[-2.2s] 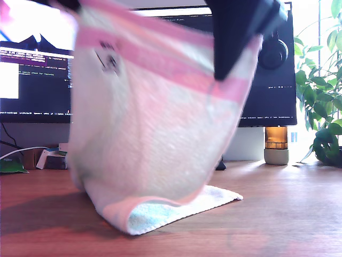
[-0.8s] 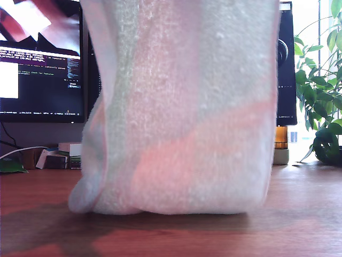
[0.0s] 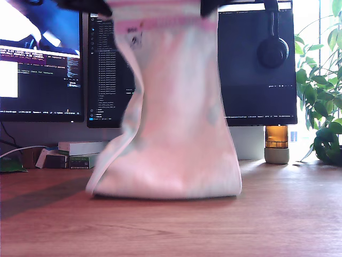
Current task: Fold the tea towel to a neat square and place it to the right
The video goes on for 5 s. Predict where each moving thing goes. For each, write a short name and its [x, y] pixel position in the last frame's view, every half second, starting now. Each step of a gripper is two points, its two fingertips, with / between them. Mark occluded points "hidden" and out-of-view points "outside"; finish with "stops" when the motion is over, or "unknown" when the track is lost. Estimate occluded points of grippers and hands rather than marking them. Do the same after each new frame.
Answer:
pink and white tea towel: [171, 110] [166, 86] [163, 84] [166, 86] [169, 89] [156, 87] [139, 69] [152, 87] [162, 104] [159, 122] [160, 131]
left gripper: [109, 16]/[112, 13] outside outside outside outside outside outside outside [80, 26]/[83, 22] [52, 62]/[57, 58] [30, 79]/[35, 74]
right gripper: [205, 17]/[203, 14] outside outside outside outside outside outside outside [223, 28]/[220, 25] [246, 58]/[243, 55] [275, 84]/[271, 81]

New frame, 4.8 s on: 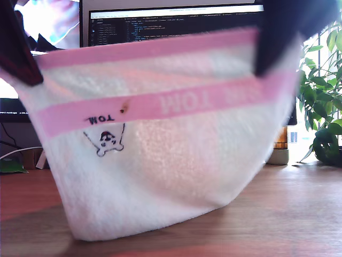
pink and white tea towel: [158, 133] [163, 128] [170, 121] [171, 140] [172, 190] [170, 199] [162, 201] [166, 206] [163, 202] [162, 207] [164, 212]
left gripper: [35, 84]/[41, 80] [21, 71]/[28, 66] outside outside [68, 137]/[72, 133] [80, 141]/[83, 139] [87, 137]/[89, 134] [90, 159]/[93, 156] [85, 155]/[88, 153] [89, 156]/[91, 154] [94, 171]/[97, 168]
right gripper: [260, 76]/[257, 72] [298, 97]/[292, 93] outside [341, 62]/[341, 55] [254, 131]/[251, 128] [229, 156]/[226, 153] [221, 163]/[219, 161] [226, 161]/[223, 158] [217, 151]/[214, 148] [216, 165]/[214, 162] [215, 180]/[213, 177]

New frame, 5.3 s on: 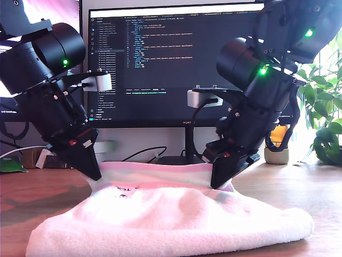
left gripper: [98, 179]/[100, 177] [96, 183]/[99, 180] [94, 183]/[96, 179] [90, 183]/[92, 178] [86, 166]/[89, 163] [83, 148]/[86, 145] [81, 134]/[84, 129] [110, 128]/[113, 123] [120, 134]/[124, 127] [120, 135]/[125, 128] [118, 141]/[123, 133]
right gripper: [215, 188]/[212, 186] [214, 188]/[212, 185] [210, 178]/[210, 175] [207, 168]/[214, 163] [223, 167]/[229, 162] [243, 158]/[245, 154] [263, 136]/[260, 132] [256, 132]/[252, 128] [264, 151]/[260, 146] [295, 210]/[274, 186] [287, 242]/[266, 212]

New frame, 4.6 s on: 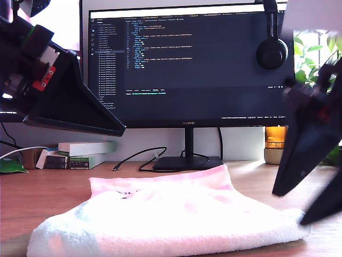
pink and white tea towel: [165, 217] [165, 217] [165, 217] [158, 215] [154, 206] [159, 199] [160, 199] [160, 202] [159, 212] [169, 225] [177, 234]
left gripper: [120, 135]/[125, 128] [118, 142]/[122, 134] [113, 149]/[118, 143] [110, 173]/[114, 167] [108, 193]/[114, 186] [111, 213]/[112, 201] [105, 248]/[94, 215] [105, 252]/[96, 224] [111, 256]/[109, 243] [102, 256]/[99, 253] [101, 256]/[106, 256]
right gripper: [302, 224]/[276, 195] [283, 247]/[264, 217] [277, 242]/[273, 228] [259, 211]/[256, 202] [235, 171]/[232, 163] [224, 155]/[220, 151] [226, 154]/[222, 150] [232, 159]/[227, 155] [260, 183]/[256, 176] [304, 213]/[299, 206] [336, 230]/[335, 223]

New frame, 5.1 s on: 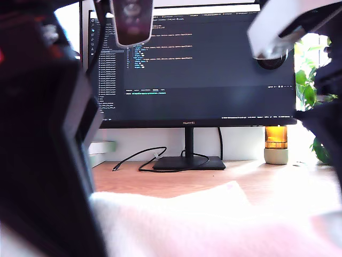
pink and white tea towel: [179, 236] [167, 226] [159, 219] [157, 214] [157, 210] [158, 203] [161, 201] [163, 207] [167, 209] [164, 208] [165, 205]
left gripper: [102, 256]/[108, 256] [83, 230]/[92, 224] [99, 204]/[105, 198] [97, 203]/[102, 198] [91, 203]/[97, 198] [93, 197]/[99, 192] [100, 189]/[105, 185] [105, 204]/[109, 200] [110, 212]/[114, 207] [106, 209]/[111, 205] [107, 196]/[110, 192]
right gripper: [341, 233]/[341, 225] [276, 204]/[272, 198] [253, 214]/[248, 208] [232, 186]/[228, 182] [229, 180]/[224, 176] [222, 166]/[218, 163] [222, 169]/[219, 166] [221, 184]/[217, 181] [220, 193]/[217, 190] [220, 191]/[216, 188] [218, 178]/[215, 175]

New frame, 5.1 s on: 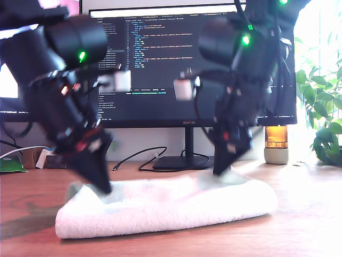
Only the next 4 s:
left gripper: [107, 194]/[110, 190] [108, 177]/[111, 173] [114, 167]/[117, 163] [103, 155]/[106, 151] [97, 154]/[100, 150] [88, 181]/[92, 177] [77, 201]/[81, 195] [86, 188]/[90, 183] [91, 194]/[95, 189]
right gripper: [218, 175]/[214, 172] [209, 149]/[205, 147] [204, 130]/[200, 127] [202, 92]/[198, 89] [211, 110]/[207, 107] [211, 133]/[207, 129] [210, 134]/[206, 130] [228, 156]/[224, 152] [238, 170]/[235, 166]

